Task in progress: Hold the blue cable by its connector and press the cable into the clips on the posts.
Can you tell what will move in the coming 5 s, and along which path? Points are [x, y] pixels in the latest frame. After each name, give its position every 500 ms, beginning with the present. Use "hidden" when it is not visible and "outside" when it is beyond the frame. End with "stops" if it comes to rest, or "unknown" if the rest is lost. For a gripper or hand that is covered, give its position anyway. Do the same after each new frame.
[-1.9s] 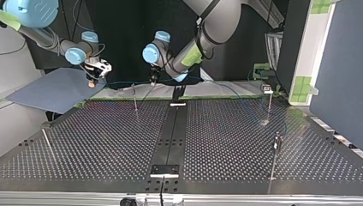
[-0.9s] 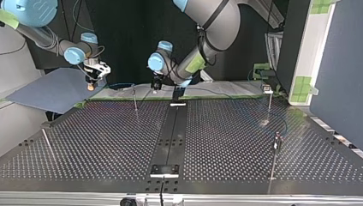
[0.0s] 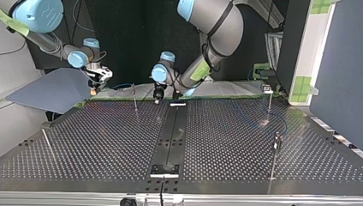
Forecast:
blue cable: [217, 101] [217, 104] [217, 107] [217, 108] [217, 103] [217, 93] stops
robot's left gripper: [157, 102] [158, 105] [160, 106] [161, 106] [160, 103] [149, 95] [144, 81] [133, 80] [136, 80] stops
robot's right gripper: [96, 91] [93, 97] [92, 100] [89, 103] [92, 101] [93, 101] [95, 101] stops

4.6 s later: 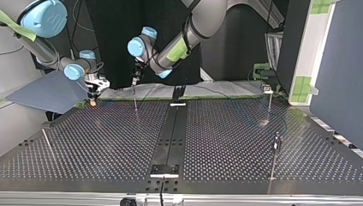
robot's left gripper: [137, 82] [137, 80] [134, 80] [135, 80] [141, 80] [141, 81] [141, 79] [137, 79] [137, 80] [143, 81] [148, 76]

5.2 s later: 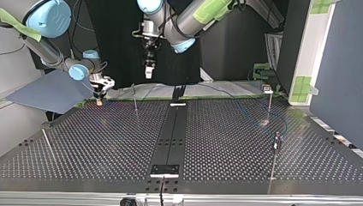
blue cable: [216, 89] [216, 89] [215, 91] [215, 93] [214, 95] [213, 100] [212, 104] stops
robot's left gripper: [149, 75] [156, 70] [168, 60] [177, 52] [184, 43] [197, 31] stops
robot's right gripper: [103, 101] [103, 100] [100, 98] [96, 99] [96, 100] [86, 108] stops

